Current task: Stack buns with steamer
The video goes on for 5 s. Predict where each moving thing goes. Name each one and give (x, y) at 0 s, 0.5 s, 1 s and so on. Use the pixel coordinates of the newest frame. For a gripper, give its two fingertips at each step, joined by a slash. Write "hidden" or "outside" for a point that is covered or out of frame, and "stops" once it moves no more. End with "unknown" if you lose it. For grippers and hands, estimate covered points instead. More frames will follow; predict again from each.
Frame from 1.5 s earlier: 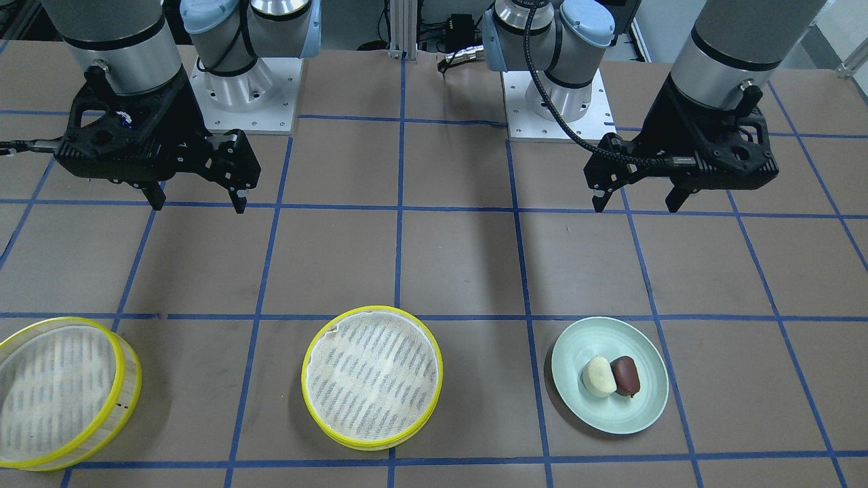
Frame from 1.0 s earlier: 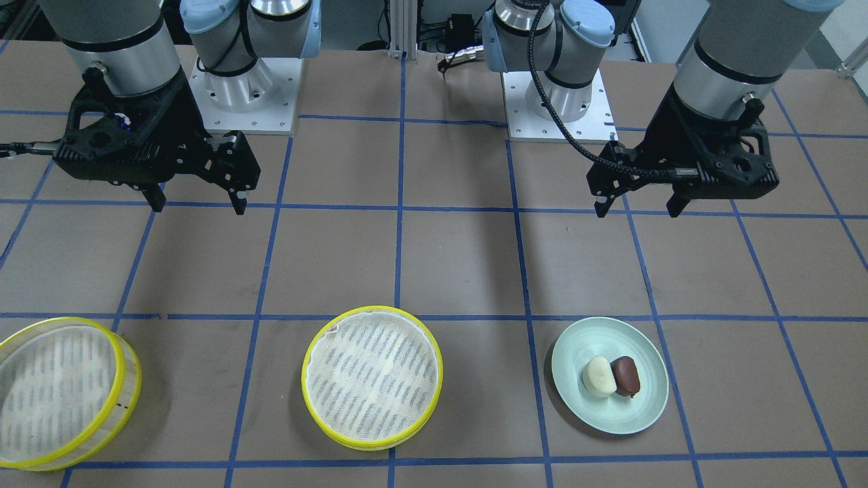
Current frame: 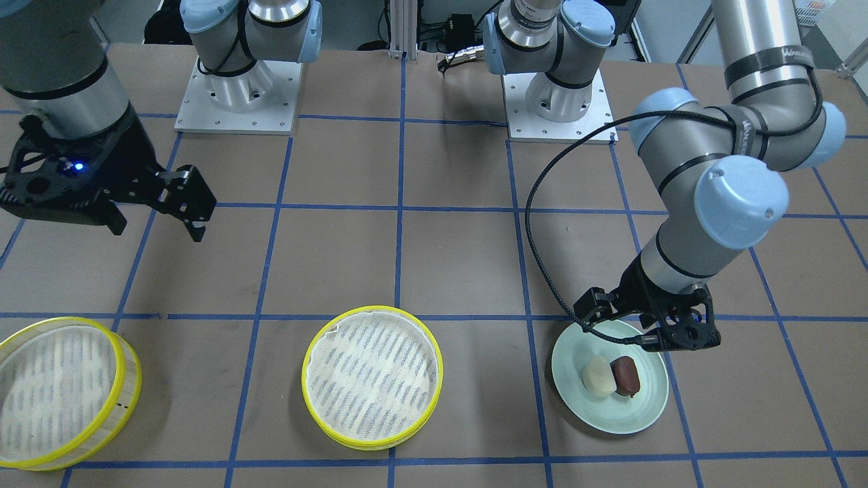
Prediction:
white bun: (598, 377) (598, 377) (598, 377) (589, 380) (571, 387) (530, 385) (470, 375) (412, 366) (406, 362) (403, 359) hidden
yellow-rimmed steamer tray: (60, 393) (60, 393) (60, 393) (60, 393) (60, 393) (60, 390) (60, 383) (63, 377) (133, 370) (202, 366) (266, 366)
robot's left gripper: (640, 325)/(586, 328) (606, 351)/(568, 353) (598, 365)/(569, 366) (593, 373)/(589, 374) (590, 378)/(585, 379) (503, 367)/(498, 367) (420, 352)/(415, 352) (407, 347)/(400, 348) (431, 346)/(388, 348) (534, 356)/(478, 363) (635, 357)/(579, 360)
robot's right gripper: (196, 236)/(122, 230) (56, 306)/outside outside outside outside outside outside outside (16, 368)/(9, 367) (168, 351)/(161, 351) (262, 351)/(256, 350)

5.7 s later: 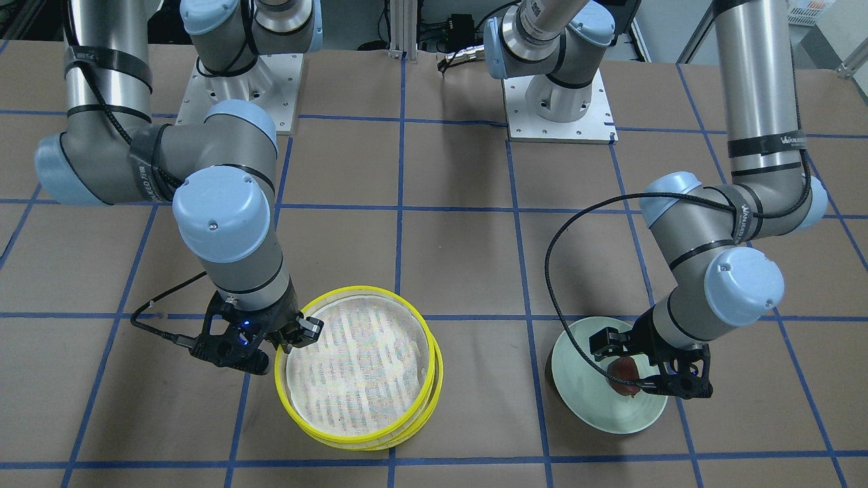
brown bun: (625, 375) (625, 375) (634, 380) (644, 386) (634, 379) (623, 371) (611, 359) (596, 355) (554, 357) (484, 368) (413, 378)
robot's left gripper: (648, 363)/(598, 359) (635, 369)/(591, 364) (617, 372)/(608, 371) (631, 379)/(625, 379) (629, 378)/(624, 378) (608, 364)/(603, 365) (598, 352)/(592, 352) (588, 346)/(582, 346) (534, 346)/(528, 347) (450, 350)/(445, 351) (413, 355)/(402, 357)
robot's right gripper: (289, 348)/(284, 346) (306, 343)/(301, 342) (307, 344)/(301, 343) (307, 346)/(302, 345) (303, 346)/(297, 345) (303, 347)/(298, 346) (305, 346)/(298, 344) (318, 348)/(278, 338) (295, 284)/(231, 269) (232, 191)/(160, 181) (220, 169)/(143, 168)

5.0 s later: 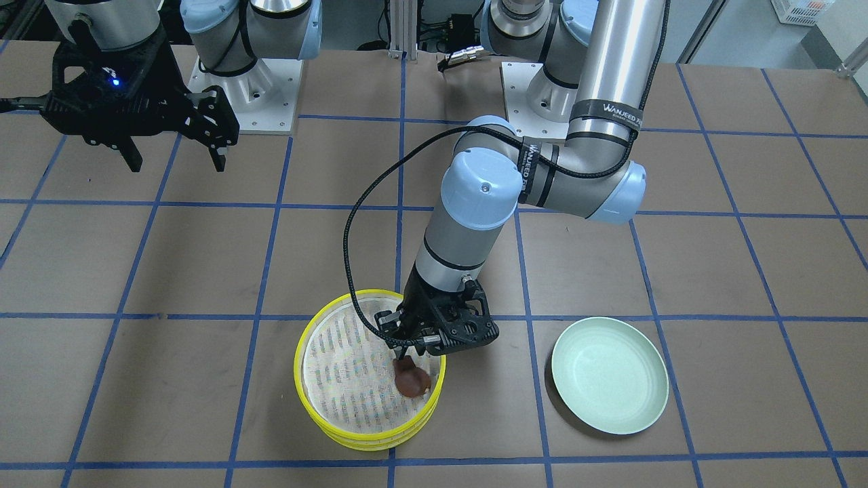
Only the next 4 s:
brown bun: (412, 378) (384, 411) stops
robot's left gripper: (413, 355)/(401, 358) (432, 343)/(380, 355) (535, 335)/(477, 347) (659, 310)/(601, 319) (687, 234)/(625, 242) (681, 201)/(618, 207) (675, 194)/(613, 199) stops
robot's right gripper: (219, 169)/(142, 169) (217, 175)/(135, 177) (230, 173)/(151, 177) (231, 179)/(152, 184) (230, 180)/(151, 185) (224, 181)/(145, 185) (210, 181)/(128, 182) (222, 183)/(141, 185) (218, 189)/(135, 191)

